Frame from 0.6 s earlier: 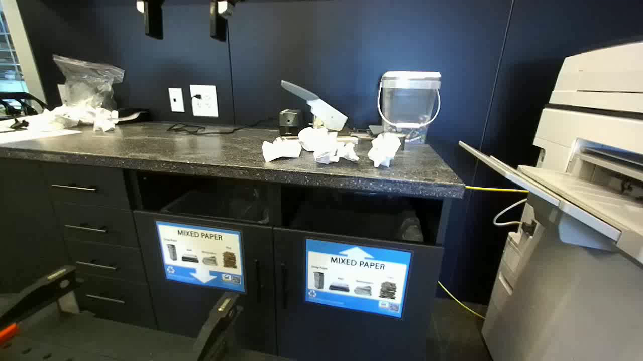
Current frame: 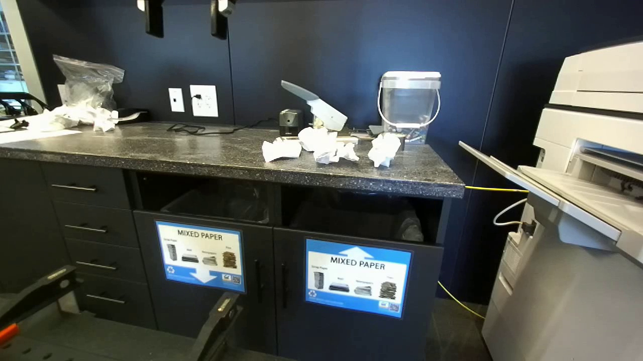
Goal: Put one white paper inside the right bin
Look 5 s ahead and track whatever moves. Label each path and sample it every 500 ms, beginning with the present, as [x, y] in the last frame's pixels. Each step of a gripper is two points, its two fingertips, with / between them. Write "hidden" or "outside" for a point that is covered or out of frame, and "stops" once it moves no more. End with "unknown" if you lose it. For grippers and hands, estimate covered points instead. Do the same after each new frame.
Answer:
crumpled white paper: [334, 150] [334, 150] [334, 150] [334, 150] [334, 150] [334, 150] [334, 151] [334, 152] [333, 156] [329, 159] [325, 161]
gripper: [222, 36]/[162, 36] [276, 81]/[225, 85] [337, 128]/[295, 133] [351, 130]/[316, 133] [353, 133]/[322, 136] [347, 147]/[319, 149] [342, 151]/[315, 151] [342, 155]/[315, 155] [337, 157]/[322, 157] [329, 159]/[327, 159] [329, 161]/[327, 161]

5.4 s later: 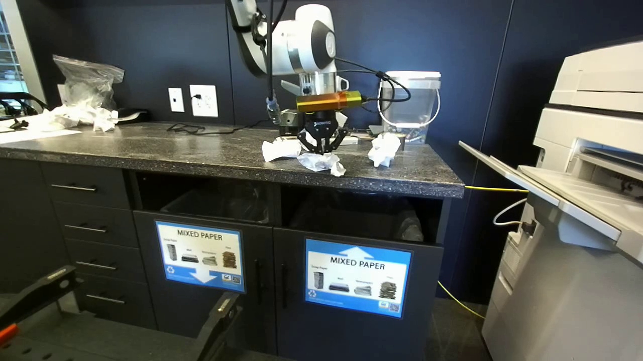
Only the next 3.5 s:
crumpled white paper: [321, 163] [313, 175] [299, 203] [295, 235] [316, 237] [334, 229] [346, 218] [349, 223]
gripper: [327, 165]/[325, 165] [320, 171]/[318, 171] [301, 200]/[299, 200] [298, 228]/[297, 228] [320, 227]/[318, 227] [339, 223]/[338, 222] [352, 224]/[350, 224] [359, 228]/[345, 222]

